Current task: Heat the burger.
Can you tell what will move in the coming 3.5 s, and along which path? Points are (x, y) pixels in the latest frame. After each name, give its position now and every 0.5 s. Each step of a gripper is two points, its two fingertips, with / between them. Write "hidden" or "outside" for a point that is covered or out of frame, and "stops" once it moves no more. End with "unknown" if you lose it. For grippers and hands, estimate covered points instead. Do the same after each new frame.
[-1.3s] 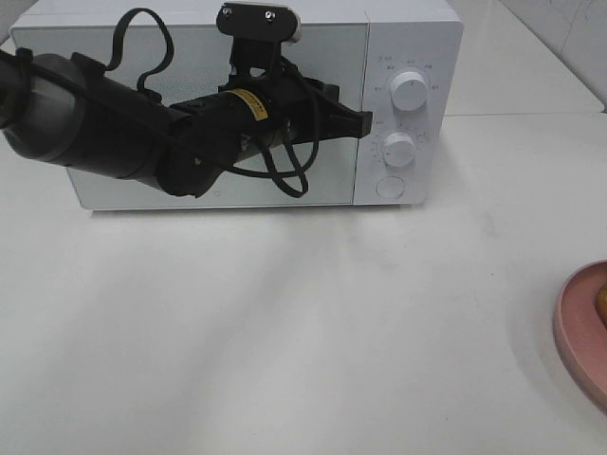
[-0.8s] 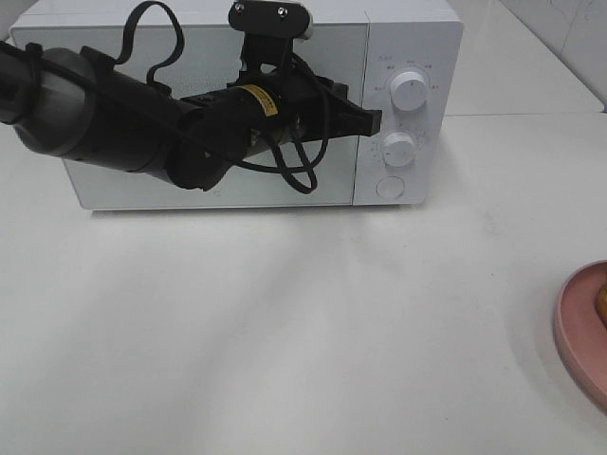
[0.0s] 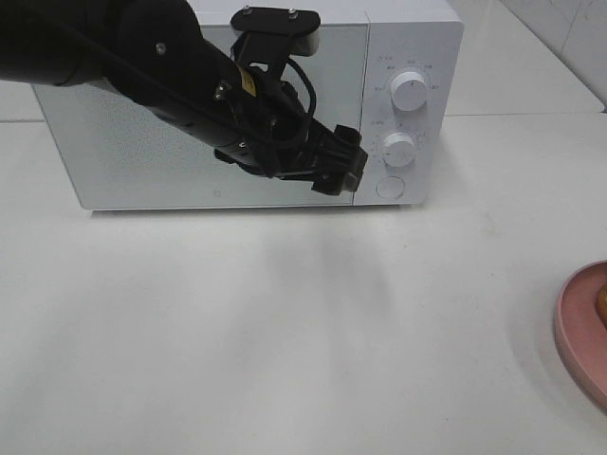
left gripper: (345, 190)/(254, 167) (288, 278)/(194, 235) (182, 258)/(79, 230) (51, 180)/(12, 167) outside outside outside outside

